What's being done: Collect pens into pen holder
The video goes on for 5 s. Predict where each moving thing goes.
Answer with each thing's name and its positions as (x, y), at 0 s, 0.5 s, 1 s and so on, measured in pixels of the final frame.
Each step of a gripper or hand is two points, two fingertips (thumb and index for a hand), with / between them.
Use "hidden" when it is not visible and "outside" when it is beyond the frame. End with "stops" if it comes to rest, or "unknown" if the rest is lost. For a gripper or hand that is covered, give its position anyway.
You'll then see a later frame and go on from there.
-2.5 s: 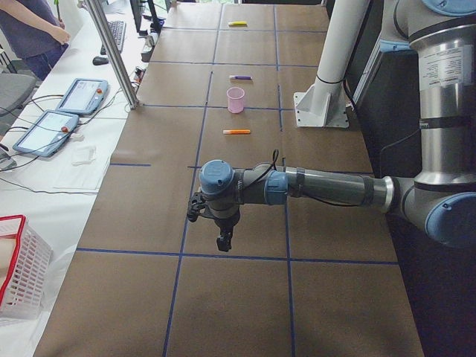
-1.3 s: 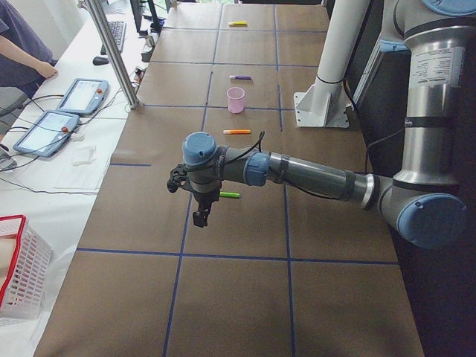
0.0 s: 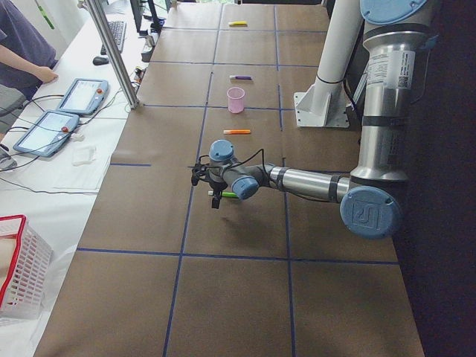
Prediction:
green pen: (224, 195) (224, 195) (221, 190) (213, 175) (205, 159) (201, 127) (206, 107) (215, 99) (224, 91) (229, 91) (231, 94)
robot's left gripper: (216, 207)/(219, 189) (219, 203)/(222, 187) (219, 199)/(221, 191) (217, 193)/(218, 190) (201, 165)/(202, 162) (194, 119)/(196, 116) (211, 91)/(213, 89) (219, 80)/(220, 78) (222, 87)/(224, 85) (223, 86)/(229, 78) (225, 89)/(233, 78)

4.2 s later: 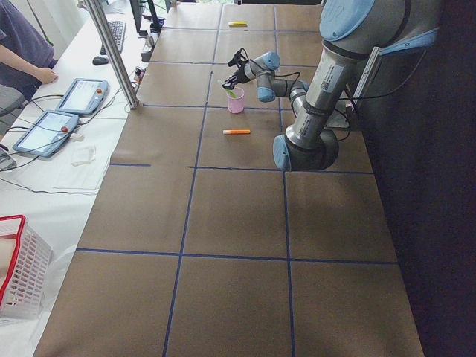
green pen: (227, 89) (230, 92) (232, 96) (234, 98) (234, 98) (234, 98) (234, 98) (234, 98) hidden hidden hidden
yellow pen: (237, 24) (237, 24) (237, 24) (237, 24) (237, 24) (237, 24) (237, 24) (237, 24) (229, 20) (221, 16) (215, 15)
human hand: (57, 75)/(54, 80) (58, 75)/(55, 80) (58, 75)/(55, 80) (58, 75)/(55, 80) (58, 75)/(55, 80) (58, 75)/(55, 80) (58, 75)/(55, 80) (58, 75)/(55, 80) (50, 70)/(48, 76) (45, 66)/(42, 71) (45, 61)/(41, 66)
robot's left gripper: (223, 87)/(225, 84) (224, 85)/(231, 75) (224, 95)/(231, 84) (223, 111)/(228, 99) (221, 114)/(228, 102) (221, 113)/(228, 102) (221, 113)/(228, 101) (221, 113)/(229, 101) (221, 113)/(229, 101) (223, 117)/(229, 105) (223, 121)/(230, 109)
robot's right gripper: (240, 6)/(236, 0) (240, 6)/(236, 0) (240, 6)/(237, 1) (241, 9)/(239, 3) (239, 17)/(237, 12) (236, 24)/(234, 19) (237, 27)/(236, 22) (237, 26)/(236, 25) (231, 24)/(231, 23) (219, 16)/(218, 15) (211, 15)/(211, 14)

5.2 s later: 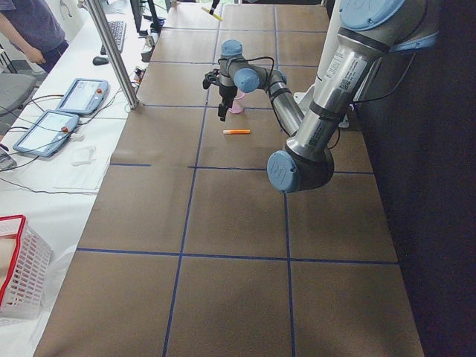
yellow pen: (212, 14) (216, 35) hidden hidden hidden hidden hidden hidden hidden hidden hidden
human hand: (45, 60)/(41, 64) outside outside (66, 38)/(64, 44) (69, 34)/(67, 39) (70, 32)/(68, 37) (70, 32)/(68, 37) (69, 32)/(67, 37) (68, 32)/(65, 37) stops
robot's left gripper: (223, 121)/(230, 109) (223, 122)/(230, 110) (222, 123)/(229, 111) (222, 122)/(229, 110) (222, 122)/(229, 110) (222, 122)/(229, 110) (223, 122)/(229, 110) (225, 124)/(228, 111) (228, 132)/(229, 121) (229, 137)/(230, 129) (231, 136)/(231, 131)
robot's right gripper: (211, 19)/(211, 19) (216, 39)/(216, 38) (222, 57)/(222, 56) (226, 71)/(226, 70) (231, 80)/(232, 79) (232, 84)/(232, 81) (231, 82)/(232, 76) (224, 66)/(226, 59) (223, 55)/(223, 47) stops

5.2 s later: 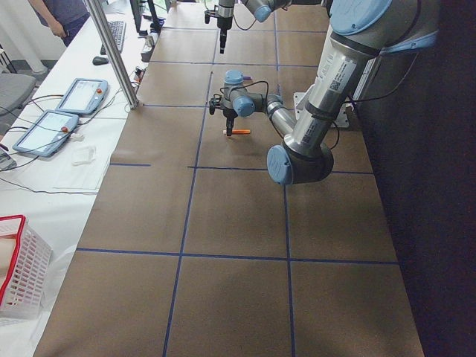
orange pen: (237, 132) (232, 113) (228, 95) (224, 77) (227, 83) (231, 89) (234, 94) (235, 96) (236, 97) hidden hidden
robot's left gripper: (231, 136)/(232, 132) (227, 127)/(227, 125) (214, 93)/(215, 90) (219, 77)/(220, 74) (224, 79)/(225, 77) (224, 83)/(225, 80) (226, 85)/(232, 76) (226, 91)/(234, 80) (217, 111)/(223, 97) (216, 127)/(221, 112) (217, 127)/(222, 112)
robot's right gripper: (222, 54)/(223, 46) (223, 54)/(223, 46) (223, 54)/(223, 46) (223, 54)/(224, 46) (223, 54)/(224, 46) (224, 54)/(224, 46) (224, 54)/(224, 46) (224, 54)/(225, 47) (229, 60)/(229, 53) (235, 74)/(236, 66) (236, 78)/(237, 73)

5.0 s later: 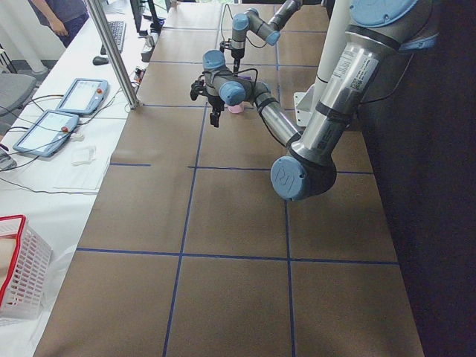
purple pen: (240, 77) (240, 77) (240, 77) (239, 76) (235, 72) (232, 68) (229, 65) hidden hidden hidden hidden
robot's right gripper: (236, 78)/(237, 73) (237, 79)/(237, 74) (239, 80)/(239, 76) (240, 80)/(240, 78) (238, 78)/(238, 76) (224, 64)/(224, 62) (228, 70)/(227, 68) (229, 77)/(229, 75) (230, 83)/(231, 81) (231, 84)/(232, 81) (229, 83)/(231, 77)

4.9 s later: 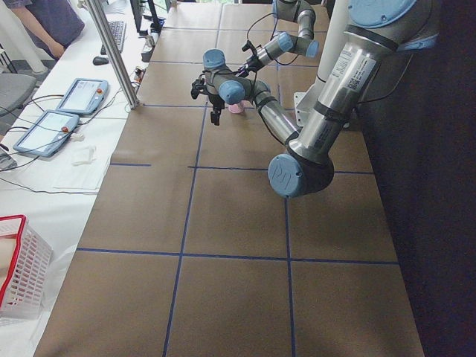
robot's left gripper: (217, 125)/(223, 110) (217, 124)/(222, 109) (217, 124)/(222, 109) (205, 136)/(210, 121) (189, 168)/(199, 151) (187, 213)/(198, 191) (211, 245)/(218, 219) (219, 251)/(226, 224) stops
robot's right gripper: (230, 83)/(232, 78) (225, 80)/(229, 73) (224, 66)/(227, 57) (221, 50)/(222, 42) (222, 27)/(220, 19) (236, 3)/outside outside stops

